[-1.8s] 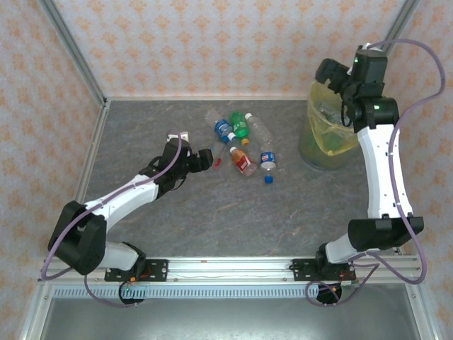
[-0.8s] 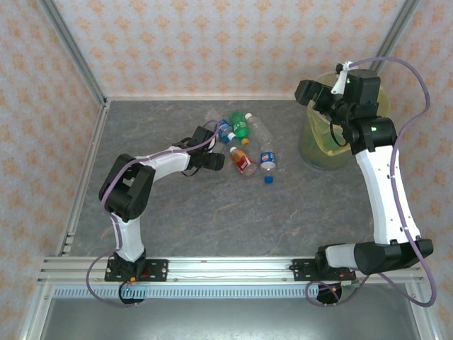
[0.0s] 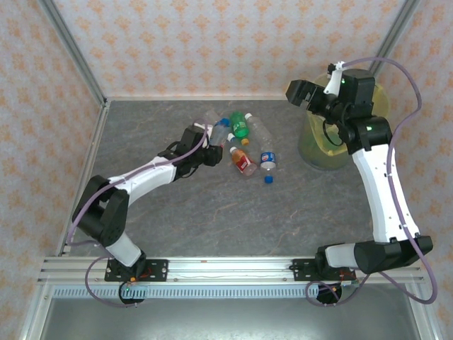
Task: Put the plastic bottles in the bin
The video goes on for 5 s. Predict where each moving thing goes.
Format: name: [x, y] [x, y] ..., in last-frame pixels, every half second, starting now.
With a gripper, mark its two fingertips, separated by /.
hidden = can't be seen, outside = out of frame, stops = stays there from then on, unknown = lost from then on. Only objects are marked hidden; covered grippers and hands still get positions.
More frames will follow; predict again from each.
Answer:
clear bottle with blue cap and red flower label: [217, 139] [234, 125] [245, 122] [250, 125] [251, 125] [287, 114] [345, 98] [356, 107] [346, 118] [343, 120] [343, 120]
robot's left gripper: [208, 150]/[219, 151] [226, 137]/[237, 139] [239, 133]/[250, 137] [245, 138]/[255, 142] [242, 138]/[258, 146] [223, 127]/[247, 135] [208, 134]/[232, 139] [207, 137]/[230, 141] [203, 137]/[226, 140] [198, 135]/[220, 131] [209, 130]/[225, 123]
robot's right gripper: [291, 88]/[316, 96] [283, 90]/[300, 100] [260, 101]/[270, 106] [259, 102]/[265, 105] [261, 103]/[265, 105] [310, 82]/[314, 85] [375, 75]/[380, 81] [382, 74]/[394, 86] [365, 65]/[389, 86] [348, 64]/[371, 83] [321, 77]/[343, 92]

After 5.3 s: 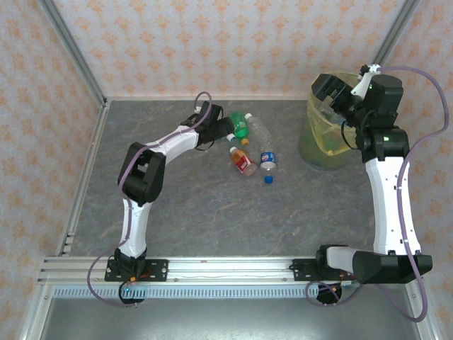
blue-label bottle with white cap: [220, 125] [220, 125] [217, 128] [206, 146] [201, 148] [201, 141] [214, 126] [225, 121] [232, 123] [239, 125] [241, 126]
robot's left gripper: [211, 134]/[228, 126] [212, 130]/[228, 122] [208, 135]/[222, 130] [196, 152]/[211, 148] [191, 161]/[208, 159] [192, 160]/[205, 158] [210, 135]/[224, 137] [220, 128]/[233, 132] [227, 131]/[241, 136] [234, 133]/[247, 140] [228, 131]/[251, 142]
robot's right gripper: [318, 81]/[340, 94] [317, 81]/[339, 94] [315, 86]/[337, 98] [312, 87]/[333, 99] [308, 88]/[328, 99] [288, 94]/[308, 102] [261, 93]/[280, 99] [242, 95]/[257, 99] [230, 106]/[245, 109] [228, 108]/[242, 111] [232, 105]/[244, 108]

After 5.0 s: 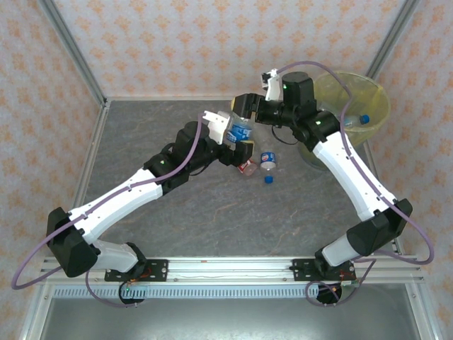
blue-label bottle with white cap: [241, 126] [290, 103] [345, 87] [352, 86] [345, 108] [345, 108] hidden hidden hidden hidden hidden
orange and red label bottle: [243, 161] [243, 161] [243, 161] [243, 161] [243, 161] [243, 161] [243, 161] [242, 161] [242, 161] [242, 159] [246, 148]
robot's left gripper: [228, 131]/[251, 142] [215, 127]/[240, 138] [206, 135]/[231, 142] [200, 138]/[224, 143] [198, 137]/[221, 140] [206, 144]/[228, 143] [223, 152]/[242, 147] [229, 161]/[247, 155] [234, 167]/[251, 160] [235, 167]/[247, 162] [243, 152]/[256, 150]
robot's right gripper: [232, 105]/[245, 108] [291, 77]/[303, 85] [356, 62]/[368, 75] [364, 64]/[377, 77] [360, 53]/[381, 73] [341, 58]/[365, 76] [312, 85]/[337, 99] [312, 95]/[338, 107] [310, 95]/[337, 105] [308, 97]/[333, 108] [298, 99]/[316, 108]

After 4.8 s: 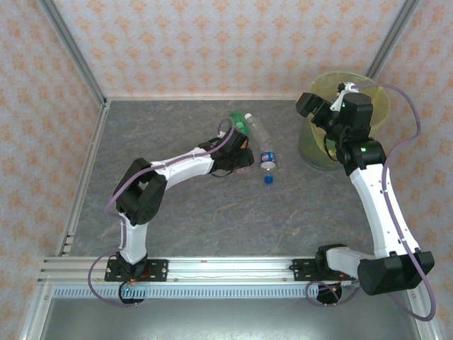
orange and red label bottle: [243, 154] [252, 138] [258, 134] [261, 137] [262, 138] [271, 132] [321, 106] [351, 100] [363, 106] [364, 115] [365, 116]
robot's left gripper: [236, 162]/[249, 158] [246, 140]/[260, 141] [250, 136]/[263, 142] [252, 138]/[266, 145] [253, 139]/[267, 146] [240, 133]/[266, 145] [222, 135]/[248, 143] [216, 144]/[241, 151] [211, 143]/[236, 150] stops
robot's right gripper: [303, 98]/[325, 109] [282, 106]/[295, 113] [262, 108]/[271, 112] [260, 113]/[268, 117] [261, 115]/[266, 117] [266, 109]/[271, 111] [336, 76]/[341, 80] [388, 76]/[393, 81] [387, 85]/[392, 90] [373, 98]/[390, 111] [370, 88]/[387, 100]

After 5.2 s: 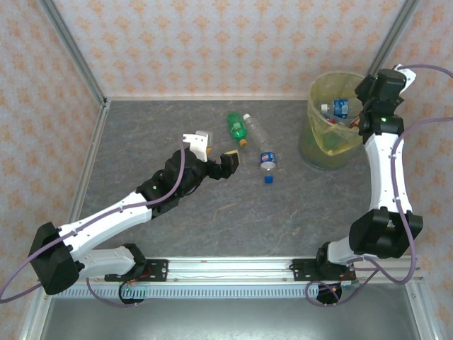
green bottle with yellow cap: [237, 127] [237, 127] [237, 127] [237, 127] [237, 127] [237, 127] [239, 128] [239, 128] [236, 124] [246, 116] [263, 108]
robot's left gripper: [211, 146]/[235, 151] [211, 147]/[235, 152] [210, 148]/[235, 150] [218, 137]/[240, 134] [231, 140]/[246, 135] [233, 143]/[247, 138] [234, 143]/[246, 140] [238, 142]/[245, 139] [235, 141]/[241, 140] [238, 131]/[244, 130] [256, 125]/[262, 127]
robot's right gripper: [371, 83]/[389, 95] [362, 88]/[378, 99] [358, 79]/[376, 94] [352, 80]/[372, 100] [348, 86]/[367, 105] [349, 87]/[369, 106] [347, 87]/[367, 107] [345, 88]/[364, 108] [339, 87]/[357, 106] [320, 87]/[337, 104] [288, 80]/[307, 93]

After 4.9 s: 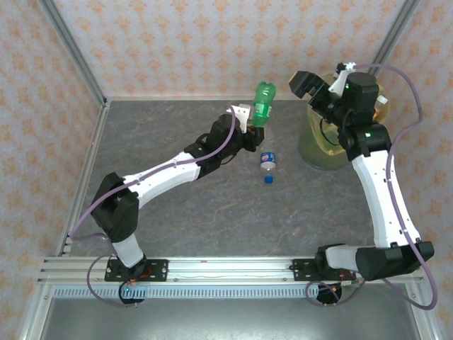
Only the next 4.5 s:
green bottle with yellow cap: [262, 107] [270, 112] [276, 115] [276, 112] [287, 105] [325, 91] [343, 88] [328, 98] [322, 101] [322, 101]
robot's left gripper: [256, 126]/[262, 128] [263, 130]/[269, 133] [266, 132]/[272, 135] [267, 131]/[273, 135] [260, 124]/[284, 137] [240, 119]/[264, 126] [232, 126]/[256, 131] [224, 128]/[248, 132] [220, 130]/[244, 130] [237, 145]/[255, 142]
robot's right gripper: [294, 78]/[313, 92] [280, 86]/[296, 96] [271, 97]/[284, 105] [273, 101]/[283, 105] [281, 94]/[290, 100] [338, 76]/[346, 85] [356, 73]/[365, 84] [344, 69]/[360, 90] [351, 62]/[367, 84] [340, 68]/[360, 87]

